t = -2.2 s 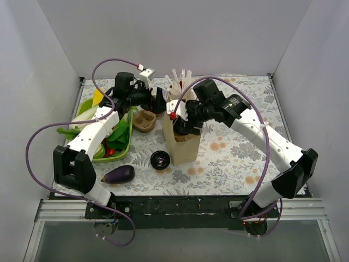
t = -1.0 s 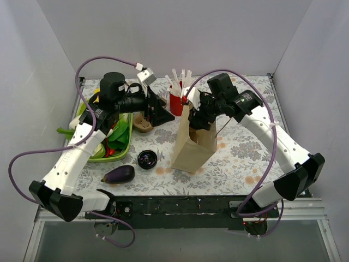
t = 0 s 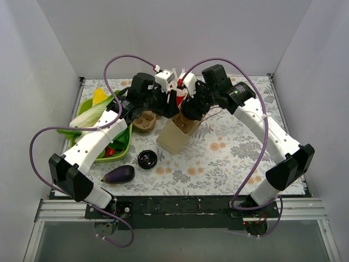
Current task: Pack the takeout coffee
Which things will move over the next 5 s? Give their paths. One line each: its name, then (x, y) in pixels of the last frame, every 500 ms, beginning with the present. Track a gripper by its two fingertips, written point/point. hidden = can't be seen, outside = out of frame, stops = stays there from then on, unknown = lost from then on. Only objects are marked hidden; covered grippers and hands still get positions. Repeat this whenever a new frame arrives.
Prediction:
brown paper bag: (180, 130) (181, 129) (193, 134) (199, 128) (200, 137) (202, 138) (201, 138) (202, 135) (203, 132) stops
coffee cup with black lid: (188, 116) (190, 119) (194, 130) hidden hidden hidden hidden hidden hidden hidden hidden
robot's left gripper: (170, 107)/(179, 111) (180, 109)/(180, 110) (184, 114)/(185, 115) (184, 109)/(185, 110) (189, 123)/(190, 124) (192, 120)/(192, 121) stops
robot's right gripper: (189, 114)/(196, 100) (194, 120)/(198, 104) (199, 130)/(198, 113) (203, 137)/(201, 119) (212, 153)/(209, 137) (212, 148)/(209, 132) (210, 148)/(207, 133) (208, 139)/(205, 123) (207, 139)/(204, 123) (202, 141)/(198, 125) (203, 136)/(201, 120)

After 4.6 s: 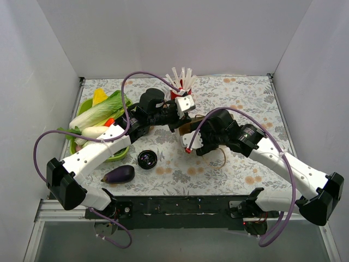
brown paper bag: (204, 132) (205, 130) (203, 131) (201, 132) (200, 130) (199, 129) (200, 128) (198, 125) (197, 120) (194, 115) (192, 113)
robot's left gripper: (191, 119)/(191, 120) (190, 120)/(191, 121) (188, 119)/(189, 120) (187, 119)/(187, 120) (185, 118)/(185, 119) (185, 117)/(185, 118) (185, 117)/(185, 118) (185, 106)/(188, 114) (177, 88)/(186, 99) (165, 90)/(176, 96) (165, 97)/(176, 101)
robot's right gripper: (202, 140)/(199, 124) (204, 135)/(202, 120) (212, 133)/(210, 117) (210, 134)/(206, 119) (210, 130)/(207, 116) (210, 130)/(207, 115) (210, 130)/(206, 116) (208, 131)/(204, 117) (206, 122)/(202, 109) (204, 121)/(200, 107) (200, 120)/(196, 106)

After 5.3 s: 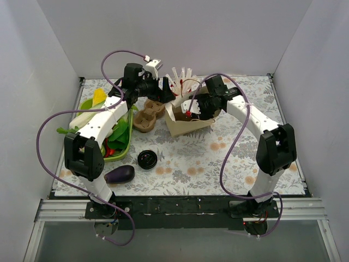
brown paper bag: (192, 113) (190, 112) (189, 112) (192, 121) (196, 136) (197, 142) stops
robot's left gripper: (164, 93)/(176, 97) (164, 90)/(176, 95) (168, 91)/(176, 95) (180, 101)/(181, 101) (186, 112)/(187, 113) (185, 111)/(187, 115) (183, 110)/(187, 115) stops
robot's right gripper: (200, 119)/(196, 105) (202, 116)/(198, 103) (202, 117)/(199, 103) (205, 128)/(203, 114) (210, 148)/(208, 134) (212, 153)/(210, 138) (214, 154)/(212, 140) (213, 154)/(211, 140) (211, 153)/(209, 135) (208, 148)/(207, 129) (206, 139)/(205, 119)

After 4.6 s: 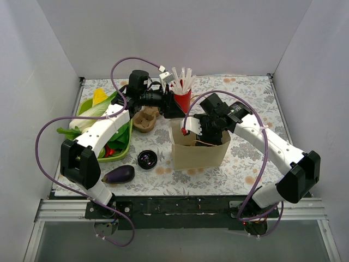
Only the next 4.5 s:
white wrapped straw: (177, 81) (177, 81) (177, 81) (177, 81) (177, 81) (177, 81) (174, 73) (168, 71) (166, 97) (170, 123)
robot's left gripper: (182, 109)/(186, 115) (182, 109)/(186, 115) (179, 93)/(185, 100) (168, 70)/(177, 74) (160, 77)/(167, 77) (169, 74)/(170, 74) (167, 70)/(168, 70) (151, 39)/(152, 39) (149, 80)/(150, 81) (162, 101)/(165, 107)
robot's right gripper: (208, 148)/(207, 129) (205, 136)/(204, 116) (200, 127)/(201, 105) (200, 81)/(214, 62) (209, 71)/(230, 53) (216, 74)/(236, 57) (215, 78)/(234, 61) (224, 70)/(246, 57) (233, 68)/(255, 58) (229, 78)/(249, 67)

